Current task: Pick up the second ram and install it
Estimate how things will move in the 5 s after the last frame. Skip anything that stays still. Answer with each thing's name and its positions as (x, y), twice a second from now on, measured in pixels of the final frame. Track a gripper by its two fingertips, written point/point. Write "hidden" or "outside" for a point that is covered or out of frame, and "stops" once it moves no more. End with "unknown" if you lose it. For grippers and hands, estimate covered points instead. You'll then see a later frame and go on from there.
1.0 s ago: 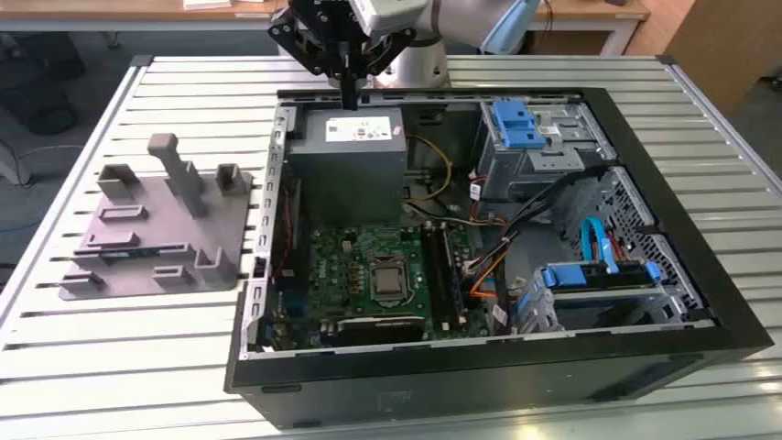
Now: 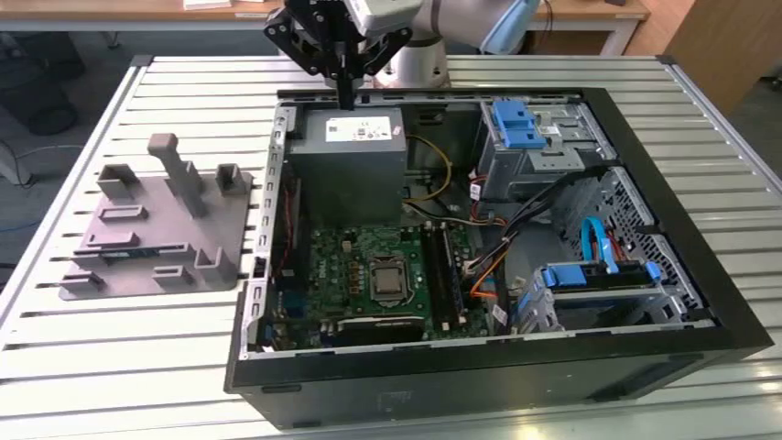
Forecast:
gripper: (348, 108)/(348, 108) (337, 109)/(337, 109) (324, 109)/(324, 109) (312, 109)/(312, 109) (302, 110)/(301, 110) (292, 110)/(292, 110) (285, 111)/(285, 111) (276, 111)/(276, 111) (267, 112)/(267, 112) (257, 113)/(257, 113) (246, 113)/(245, 113)

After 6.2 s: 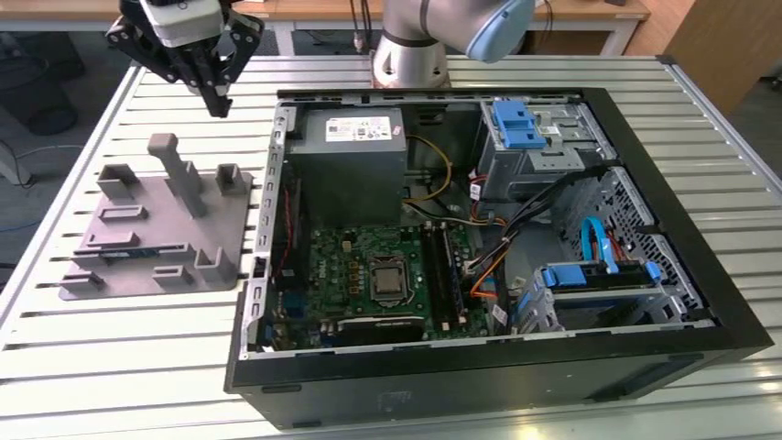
gripper: (223, 115)/(223, 115) (214, 116)/(213, 116) (204, 117)/(203, 117) (194, 117)/(194, 117) (186, 118)/(185, 118) (177, 119)/(177, 119) (167, 120)/(167, 120) (160, 122)/(160, 122) (155, 123)/(155, 123) (152, 125)/(151, 125) (148, 127)/(148, 127)

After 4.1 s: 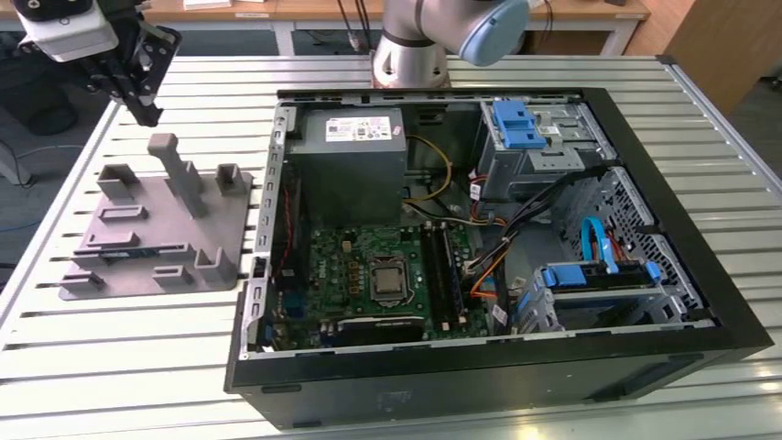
gripper: (154, 124)/(154, 124) (151, 125)/(151, 125) (148, 127)/(147, 127) (144, 129)/(144, 129) (136, 130)/(136, 130) (124, 133)/(124, 133) (123, 140)/(123, 140) (118, 146)/(118, 146) (110, 151)/(110, 151) (104, 155)/(104, 155) (100, 160)/(100, 160)

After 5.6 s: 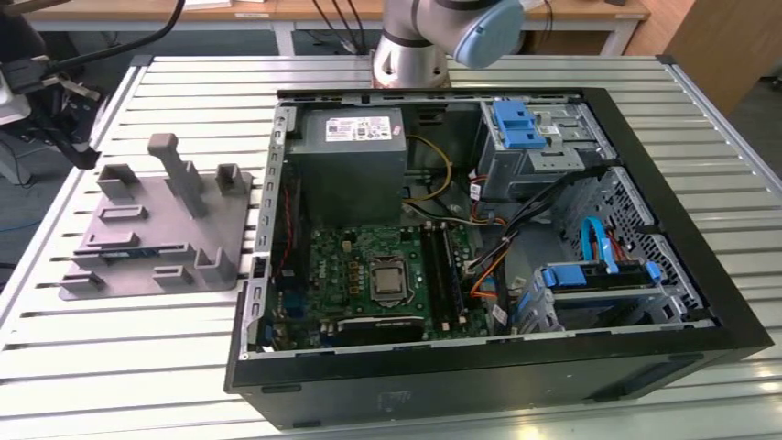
gripper: (93, 165)/(93, 165) (88, 169)/(88, 169) (84, 173)/(84, 173) (82, 177)/(82, 177) (80, 180)/(80, 180) (80, 184)/(79, 184) (79, 187)/(79, 187) (78, 190)/(78, 190) (77, 193)/(77, 193) (77, 196)/(77, 196) (78, 200)/(78, 200)

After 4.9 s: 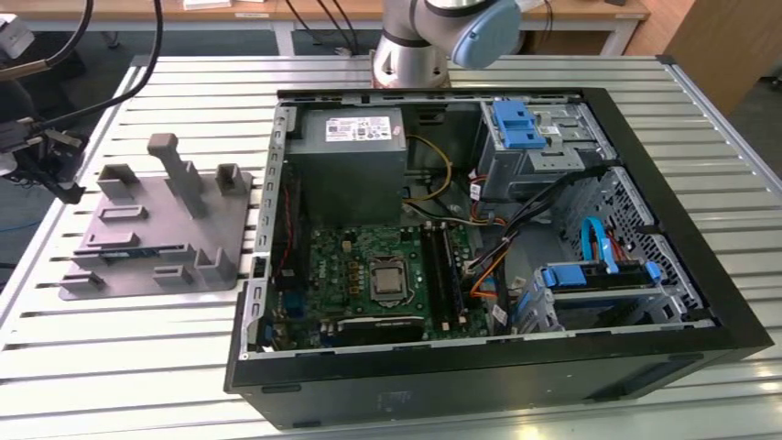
gripper: (78, 199)/(77, 199) (79, 203)/(79, 203) (80, 206)/(80, 206) (81, 209)/(81, 209) (84, 212)/(84, 212) (87, 215)/(87, 215) (91, 220)/(91, 220) (94, 223)/(94, 223) (97, 226)/(96, 226) stops

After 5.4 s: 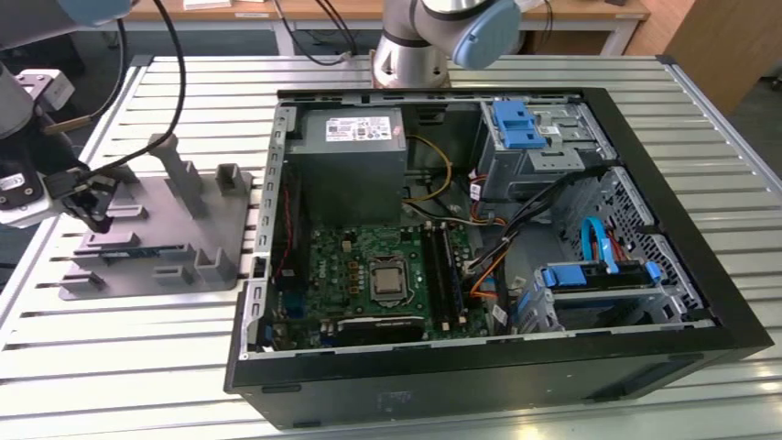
gripper: (105, 228)/(105, 228) (112, 228)/(112, 228) (109, 223)/(109, 223) (106, 225)/(106, 225) (105, 234)/(105, 234) (112, 238)/(112, 238) (124, 240)/(124, 240) stops

